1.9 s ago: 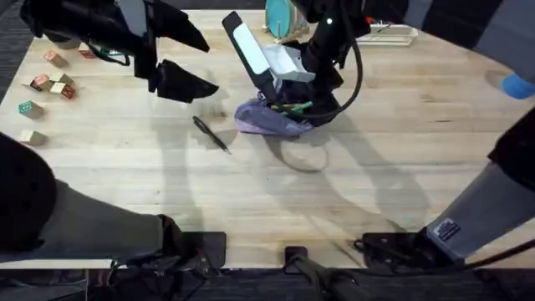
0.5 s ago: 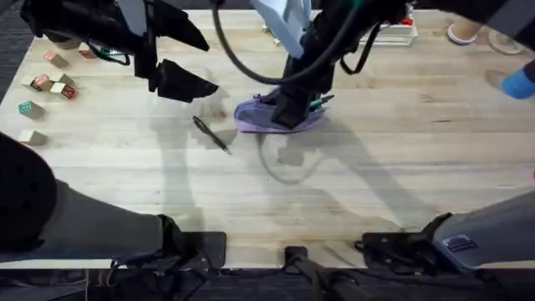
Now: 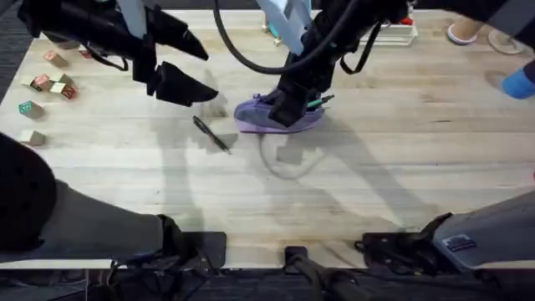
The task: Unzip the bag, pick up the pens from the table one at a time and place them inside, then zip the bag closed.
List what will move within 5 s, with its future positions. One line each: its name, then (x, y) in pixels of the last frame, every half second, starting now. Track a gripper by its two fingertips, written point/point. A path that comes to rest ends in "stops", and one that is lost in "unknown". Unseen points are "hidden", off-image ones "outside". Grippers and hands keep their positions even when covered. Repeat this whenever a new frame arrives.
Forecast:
robot's left gripper: (205, 56)/(214, 87) (178, 70)/(203, 82) (119, 70)/(172, 70) (152, 84)/(196, 60) (170, 93)/(203, 51) (174, 112)/(204, 76) (191, 144)/(214, 114) (186, 146)/(210, 116) (192, 148)/(217, 121) (197, 144)/(208, 134) (206, 134)/(206, 134)
robot's right gripper: (272, 113)/(285, 76) (277, 103)/(292, 67) (278, 102)/(294, 66) (282, 106)/(297, 71) (286, 104)/(302, 69) (289, 100)/(306, 67) stops

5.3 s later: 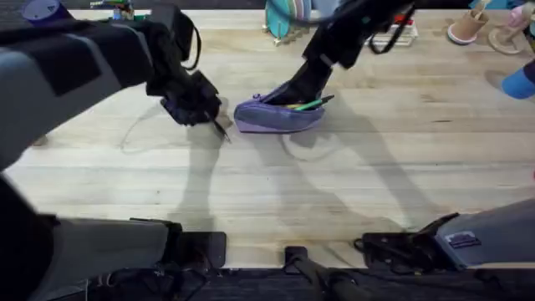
black pen: (214, 122) (217, 70) (257, 39) (288, 39) (300, 67) (299, 94) (297, 104) stops
robot's left gripper: (208, 117)/(208, 117) (212, 58)/(212, 58) (259, 20)/(259, 20) (287, 40)/(287, 40) (303, 65)/(303, 65) (294, 99)/(294, 99) (285, 98)/(288, 106) (279, 87)/(292, 118) (270, 63)/(286, 101) (250, 58)/(267, 97) (209, 46)/(232, 80)
robot's right gripper: (291, 86)/(311, 52) (324, 45)/(359, 25) (324, 46)/(359, 26) (350, 44)/(388, 28) (392, 27)/(439, 13) (392, 26)/(439, 12) (392, 25)/(439, 11) (393, 21)/(440, 7) (392, 21)/(439, 7) (379, 25)/(425, 8) (376, 26)/(422, 9)

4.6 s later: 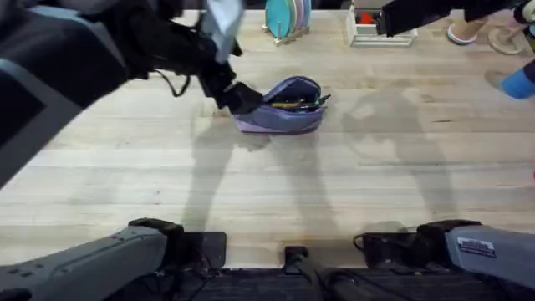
robot's left gripper: (240, 53)/(259, 91) (203, 44)/(227, 78) (198, 37)/(222, 73) (198, 55)/(216, 96) (198, 59)/(212, 103) (198, 64)/(211, 107) (200, 73)/(210, 110) (202, 77)/(211, 113) stops
robot's right gripper: (379, 25)/(425, 8) (369, 27)/(413, 10) (333, 46)/(372, 22) (311, 78)/(345, 47) (297, 83)/(330, 50) (279, 72)/(314, 47) (242, 73)/(276, 47) (235, 83)/(267, 62) (237, 90)/(269, 72) (243, 98)/(275, 82) (249, 95)/(271, 86)

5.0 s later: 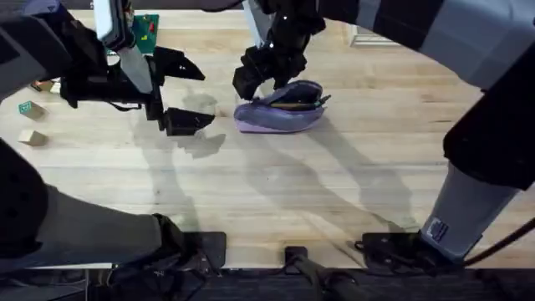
robot's right gripper: (249, 95)/(271, 86) (240, 103)/(263, 93) (246, 101)/(257, 95) (251, 98)/(251, 98) (249, 94)/(249, 94) (245, 84)/(245, 84) (246, 84)/(246, 84) (248, 83)/(248, 83) (249, 74)/(249, 74) (234, 71)/(271, 52) (235, 71)/(274, 57)

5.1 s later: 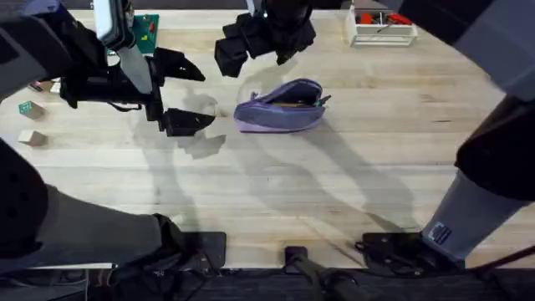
robot's left gripper: (202, 78)/(211, 114) (202, 78)/(211, 114) (202, 78)/(211, 114) (202, 78)/(211, 114) (202, 78)/(211, 114) (202, 78)/(211, 113) (202, 79)/(212, 115) (219, 88)/(225, 119) (238, 81)/(243, 113) (248, 97)/(248, 98) (248, 97)/(248, 97)
robot's right gripper: (235, 71)/(275, 58) (233, 89)/(270, 81) (233, 96)/(265, 90) (234, 98)/(260, 92) (239, 97)/(254, 94) (247, 95)/(247, 95) (252, 84)/(252, 84) (252, 83)/(252, 83) (251, 82)/(251, 82) (251, 81)/(251, 81) (267, 76)/(267, 76)

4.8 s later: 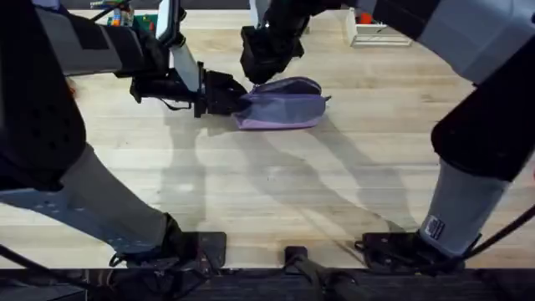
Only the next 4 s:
robot's left gripper: (248, 97)/(248, 98) (249, 97)/(249, 97) (248, 97)/(248, 97) (248, 97)/(248, 97) (248, 97)/(248, 97) (246, 80)/(250, 111) (240, 72)/(245, 105) (225, 53)/(231, 92) (222, 47)/(228, 91)
robot's right gripper: (256, 77)/(256, 77) (294, 71)/(294, 71) (357, 57)/(357, 57) (343, 61)/(353, 60) (323, 36)/(358, 34) (323, 30)/(359, 28) (323, 30)/(359, 28) (323, 33)/(359, 31) (315, 48)/(348, 39)

